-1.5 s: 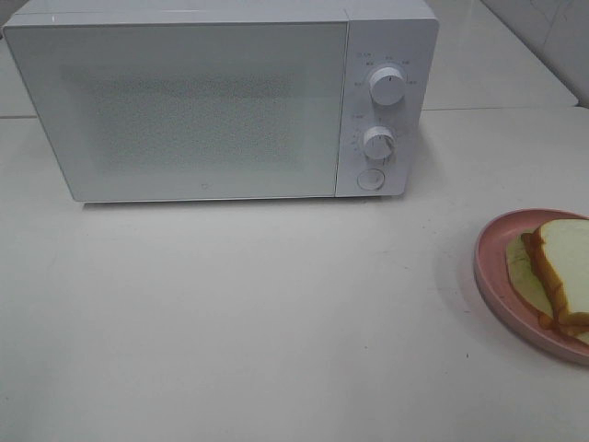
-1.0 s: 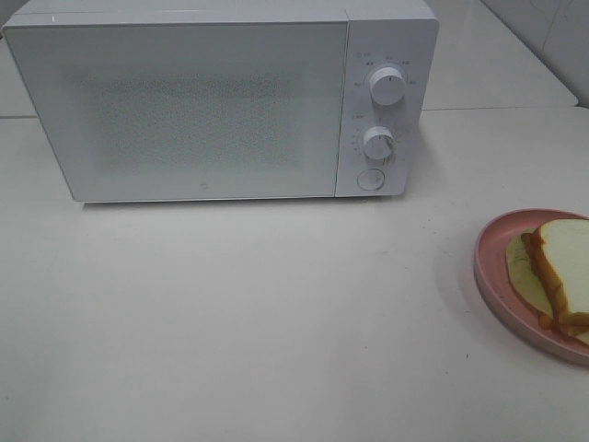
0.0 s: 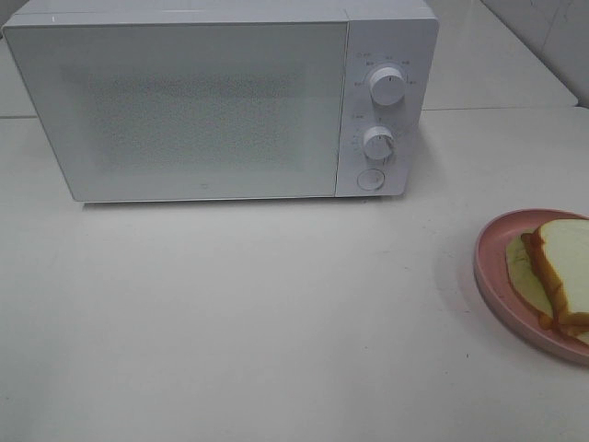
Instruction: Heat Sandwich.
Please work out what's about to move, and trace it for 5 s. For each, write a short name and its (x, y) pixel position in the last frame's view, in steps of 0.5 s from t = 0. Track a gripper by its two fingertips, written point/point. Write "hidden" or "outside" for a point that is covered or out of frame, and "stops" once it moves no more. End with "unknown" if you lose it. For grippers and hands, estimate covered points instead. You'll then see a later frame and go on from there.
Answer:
black robot gripper: outside outside outside outside outside outside outside outside (410, 84)/(412, 87) (394, 132)/(397, 135) (381, 159)/(384, 163)

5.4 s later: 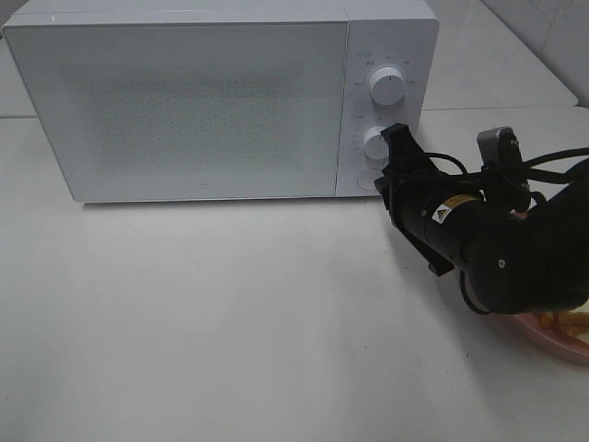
white microwave door: (190, 113) (190, 113) (190, 113) (190, 113) (190, 113) (190, 113) (190, 113) (166, 151) (140, 180) (114, 194) (109, 197)
black robot gripper: (375, 182)/(378, 186) (362, 166)/(364, 169) (358, 176)/(361, 180) (362, 173)/(364, 177) (370, 178)/(372, 181) stops

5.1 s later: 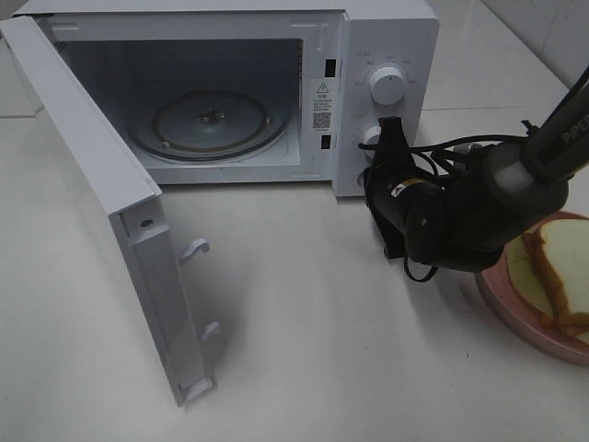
black robot gripper: (370, 174)/(372, 178) (397, 153)/(399, 157) (407, 139)/(410, 143) (387, 153)/(406, 156) (359, 175)/(398, 176) (429, 190)/(493, 174) (454, 209)/(523, 194) (468, 228)/(535, 219) (475, 249)/(540, 245) (460, 270)/(519, 266) (452, 281)/(507, 278)

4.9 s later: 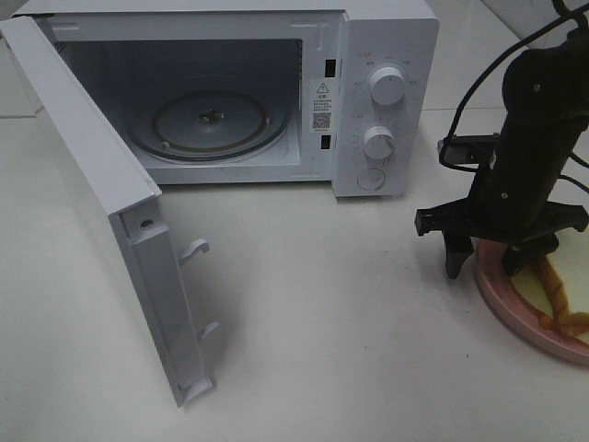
pink plate: (563, 286) (563, 286) (565, 286) (570, 285) (574, 283) (580, 273) (585, 258) (587, 254) (538, 255) (474, 257) (411, 258)
sandwich: (568, 278) (568, 278) (569, 278) (573, 277) (578, 276) (583, 264) (587, 246) (587, 241) (537, 240) (473, 240) (409, 240)
black robot gripper: (453, 278)/(509, 275) (451, 291)/(501, 288) (475, 291)/(494, 287) (481, 291)/(499, 286) (488, 291)/(503, 284) (502, 282)/(516, 274) (520, 268)/(534, 258) (540, 266)/(553, 256) (517, 274)/(526, 263) (483, 284)/(487, 271) (449, 294)/(448, 280)

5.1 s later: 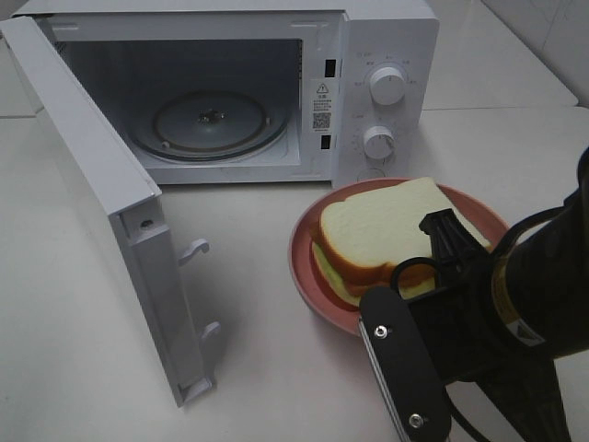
pink plate: (399, 259) (346, 247) (269, 191) (218, 144) (204, 116) (202, 104) (210, 102) (209, 104) (210, 114) stops
sandwich: (396, 240) (340, 230) (266, 174) (216, 127) (202, 101) (202, 91) (210, 89) (208, 91) (209, 102) stops
black robot gripper: (442, 296)/(440, 282) (394, 288)/(392, 274) (310, 228)/(309, 215) (250, 178)/(249, 166) (228, 147)/(227, 136) (224, 134)/(223, 124) (231, 132)/(230, 122) (231, 134)/(229, 119) (234, 144)/(233, 118) (242, 161)/(240, 128) (259, 187)/(258, 153)

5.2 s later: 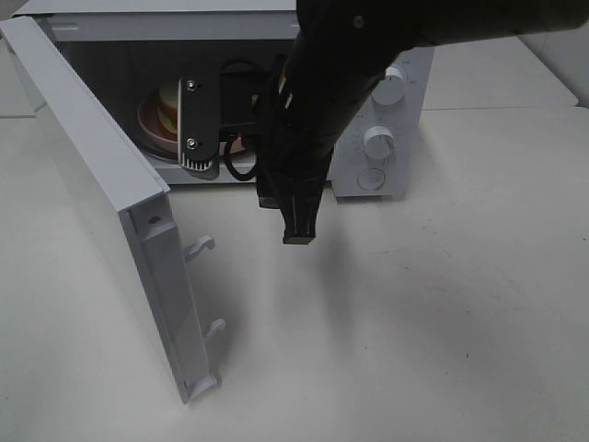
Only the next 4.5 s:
black robot gripper: (268, 199)/(267, 165) (349, 208)/(363, 190) (450, 185)/(484, 179) (552, 201)/(587, 193) outside outside outside outside outside outside

